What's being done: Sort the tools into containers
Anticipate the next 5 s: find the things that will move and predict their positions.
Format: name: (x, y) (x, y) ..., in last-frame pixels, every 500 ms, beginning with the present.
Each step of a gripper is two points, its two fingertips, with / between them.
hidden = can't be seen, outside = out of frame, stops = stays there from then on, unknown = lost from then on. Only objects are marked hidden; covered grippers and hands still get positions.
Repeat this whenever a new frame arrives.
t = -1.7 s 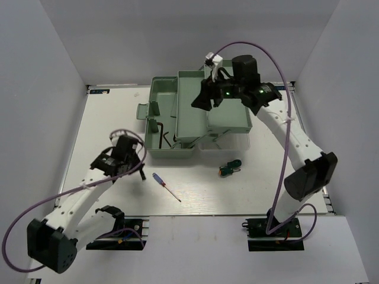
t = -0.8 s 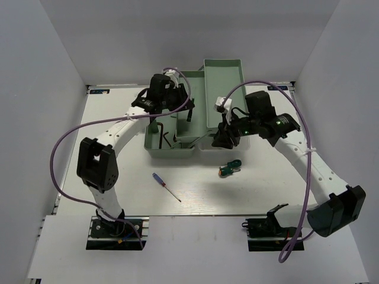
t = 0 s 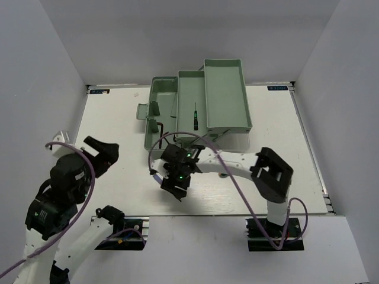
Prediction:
thin black-green screwdriver: (195, 118) (195, 118) (195, 118) hidden (196, 118) (199, 118) (203, 118) stops
blue-handled screwdriver: (165, 186) (164, 186) (156, 181) (151, 132) (179, 97) (193, 105) (200, 104) stops
robot's left gripper: (102, 156)/(117, 144) (96, 168)/(112, 154) (96, 167)/(112, 153) (101, 159)/(116, 148) (140, 149)/(158, 146) (161, 146)/(174, 149) (173, 156)/(175, 157) (173, 156)/(181, 158) (171, 161)/(179, 163) (171, 161)/(180, 163) (179, 165)/(187, 168)
robot's right gripper: (177, 197)/(180, 186) (158, 191)/(162, 181) (158, 187)/(158, 187) (156, 127)/(156, 127) (182, 101)/(182, 101) (184, 104)/(190, 100) (218, 162)/(219, 149) (227, 190)/(223, 174) (226, 182)/(223, 167) (226, 177)/(224, 170) (217, 163)/(216, 155)

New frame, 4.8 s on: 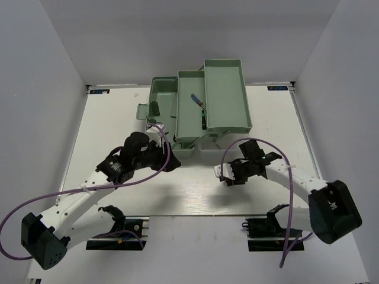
stubby green screwdriver with orange cap: hidden (220, 127) (228, 108) stops
robot's left gripper: (172, 162)/(181, 164) (186, 168)/(194, 172) (212, 166)/(220, 174) (219, 170)/(227, 181) (227, 163)/(235, 175) (227, 160)/(235, 172) (233, 158)/(240, 171) (234, 162)/(239, 172) (235, 167)/(238, 172) (229, 176)/(232, 182) (232, 148)/(236, 155)
robot's right gripper: (227, 182)/(225, 175) (213, 130)/(214, 122) (218, 107)/(227, 98) (251, 100)/(266, 93) (259, 118)/(273, 113) (261, 121)/(275, 116) (261, 124)/(275, 119) (262, 123)/(276, 119) (263, 123)/(276, 119) (262, 125)/(275, 122) (271, 128)/(271, 128)

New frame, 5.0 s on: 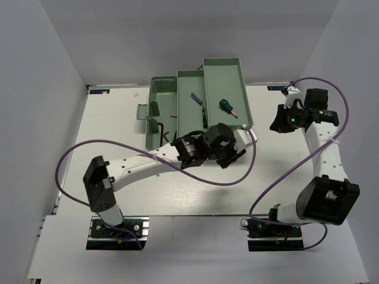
stubby green screwdriver with orange cap: (227, 108) hidden (236, 104) (241, 102) stops
robot's left gripper: (232, 152)/(236, 159) (226, 103)/(233, 107) (216, 100)/(229, 107) (167, 87)/(167, 87) (158, 134)/(173, 136) (172, 137)/(186, 143) (180, 139)/(192, 146) (209, 148)/(218, 160) (228, 146)/(236, 161) (230, 144)/(237, 159) (232, 148)/(232, 149)
robot's right gripper: (271, 128)/(271, 128) (272, 130)/(272, 130) (255, 143)/(261, 136) (251, 141)/(251, 140) (251, 143)/(256, 142) (250, 140)/(256, 140) (250, 138)/(256, 137) (255, 143)/(263, 141) (261, 142)/(270, 139) stops

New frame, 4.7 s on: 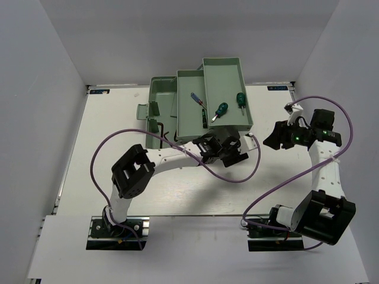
stubby green screwdriver with orange cap: (241, 102) (241, 101) (239, 101) (230, 99) (217, 97) (214, 97) (214, 97) (209, 99) (202, 101) (196, 103) (187, 109)
stubby green screwdriver: (220, 111) (220, 111) (218, 109) (210, 108) (199, 107) (197, 107) (196, 108) (191, 109) (184, 111) (177, 113) (169, 120)
green toolbox with clear lid: (198, 110) (199, 110) (198, 109) (199, 108) (200, 107) (200, 106) (200, 106) (198, 106) (192, 105) (185, 105) (180, 106)
robot's left gripper: (230, 146)/(235, 158) (233, 147)/(234, 149) (233, 145)/(234, 147) (233, 139)/(234, 140) (232, 130)/(233, 131) (231, 125)/(236, 132) (194, 100)/(212, 108) (136, 143)/(151, 139) (136, 151)/(150, 144) (141, 151)/(154, 145) (118, 126)/(133, 118)
robot's right gripper: (264, 142)/(272, 139) (263, 143)/(271, 141) (263, 142)/(272, 142) (261, 142)/(269, 145) (251, 130)/(254, 132) (232, 119)/(236, 120) (229, 119)/(232, 120) (227, 118)/(230, 119) (225, 112)/(228, 112) (220, 101)/(223, 101) (214, 101)/(217, 99)

